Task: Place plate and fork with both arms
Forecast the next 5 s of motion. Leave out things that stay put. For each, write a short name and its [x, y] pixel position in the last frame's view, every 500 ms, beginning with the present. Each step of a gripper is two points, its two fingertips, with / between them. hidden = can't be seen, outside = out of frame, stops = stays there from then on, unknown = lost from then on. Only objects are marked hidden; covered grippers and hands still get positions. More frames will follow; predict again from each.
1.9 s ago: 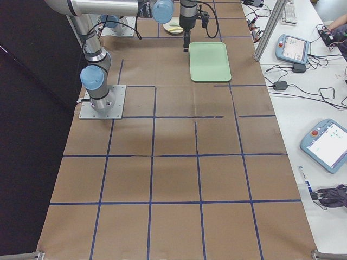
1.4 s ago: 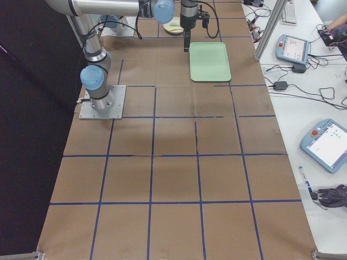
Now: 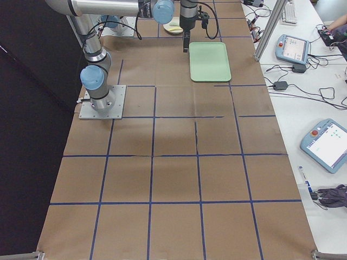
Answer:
white plate: [175, 25] [175, 25] [175, 25] [175, 25] [175, 25] [175, 25] [175, 25] [175, 25] [175, 25] [180, 25] [191, 33]
yellow fork: [176, 29] [176, 29] [176, 29] [176, 29] [176, 29] [176, 29] [176, 29] [176, 29] [176, 29] [183, 29] [193, 37]
pale green spoon: [176, 25] [176, 25] [176, 25] [176, 25] [176, 25] [176, 25] [176, 25] [176, 25] [176, 25] [182, 25] [193, 33]
robot's left gripper: outside outside outside [175, 1]/[175, 6] [176, 9]/[175, 13] [176, 14]/[177, 17] [176, 16]/[177, 19] [176, 18]/[177, 19] [177, 19]/[177, 19] [179, 18]/[179, 18] [187, 18]/[187, 19]

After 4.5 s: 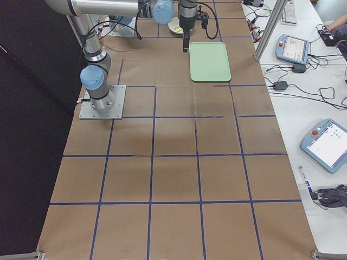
white plate: [181, 25] [192, 34] [203, 42] [209, 48] [208, 51] [208, 55] stops
yellow fork: [183, 29] [194, 37] [204, 45] [209, 51] [209, 55] [209, 58] stops
pale green spoon: [182, 25] [193, 34] [204, 42] [209, 48] [209, 52] [209, 56] stops
robot's left gripper: [179, 18]/[179, 18] [188, 19]/[188, 19] [203, 28]/[203, 28] [210, 43]/[210, 43] [209, 46]/[209, 46] [208, 47]/[208, 47] [208, 43]/[208, 46] [202, 20]/[200, 25] outside/[183, 2] outside outside
robot's right gripper: [185, 41]/[185, 52] [185, 41]/[185, 52] [185, 41]/[185, 52] [185, 41]/[185, 52] [185, 41]/[185, 52] [185, 41]/[185, 52] [185, 41]/[185, 52] [185, 41]/[185, 52] [186, 41]/[186, 52] [191, 40]/[191, 51] [203, 36]/[205, 46]

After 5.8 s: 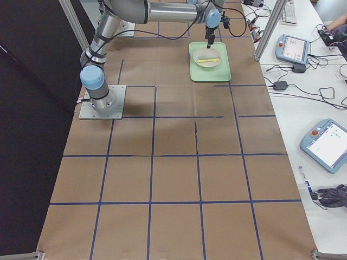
robot's right gripper: [206, 40]/[208, 49] [206, 48]/[207, 56] [204, 53]/[205, 59] [204, 56]/[205, 59] [205, 57]/[206, 60] [206, 59]/[206, 62] [206, 60]/[206, 63] [206, 60]/[206, 62] [207, 59]/[207, 60] [208, 53]/[209, 54] [209, 57]/[209, 59]

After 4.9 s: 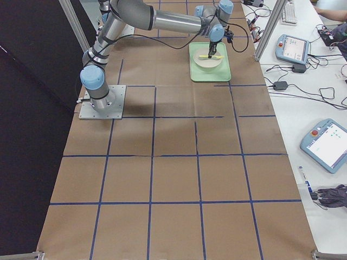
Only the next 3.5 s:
yellow fork: [211, 57] [210, 66] [208, 75] stops
robot's right gripper: [209, 56]/[209, 58] [207, 69]/[207, 70] [206, 74]/[206, 76] [208, 70]/[208, 76] [205, 57]/[205, 67] [189, 46]/[190, 57] [180, 42]/[180, 53] [178, 41]/[178, 52]

